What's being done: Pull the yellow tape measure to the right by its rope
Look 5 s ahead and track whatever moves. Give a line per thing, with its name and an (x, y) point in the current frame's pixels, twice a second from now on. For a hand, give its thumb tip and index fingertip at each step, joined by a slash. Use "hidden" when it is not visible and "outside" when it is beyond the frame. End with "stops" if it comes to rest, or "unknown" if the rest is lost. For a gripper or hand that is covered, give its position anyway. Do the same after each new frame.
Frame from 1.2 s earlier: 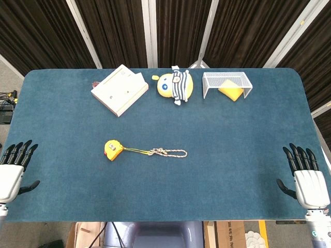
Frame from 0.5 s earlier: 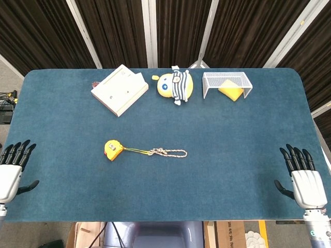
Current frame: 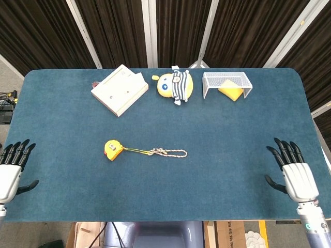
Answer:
yellow tape measure with rope: (114, 150) (114, 150) (114, 150) (114, 150) (114, 150) (114, 150) (114, 150) (114, 150) (118, 150) (134, 151) (166, 151)
right robot hand: (266, 176)/(267, 147) (228, 163)/(226, 148) (196, 161)/(194, 150) (189, 162)/(187, 153) (185, 162)/(184, 154) (184, 161)/(183, 155) (185, 160)/(183, 156) (185, 159)/(185, 156) (193, 157)/(192, 154) (213, 151)/(211, 147) (243, 139)/(243, 135)

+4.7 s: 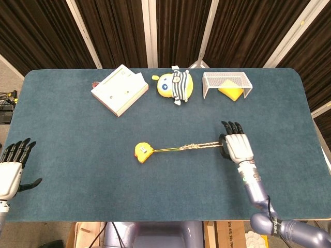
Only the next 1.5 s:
yellow tape measure with rope: (144, 152) (180, 150) (213, 147) (221, 146)
right robot hand: (222, 148)/(221, 144) (258, 133)/(258, 129) (292, 127)/(294, 122) (296, 130)/(298, 119)

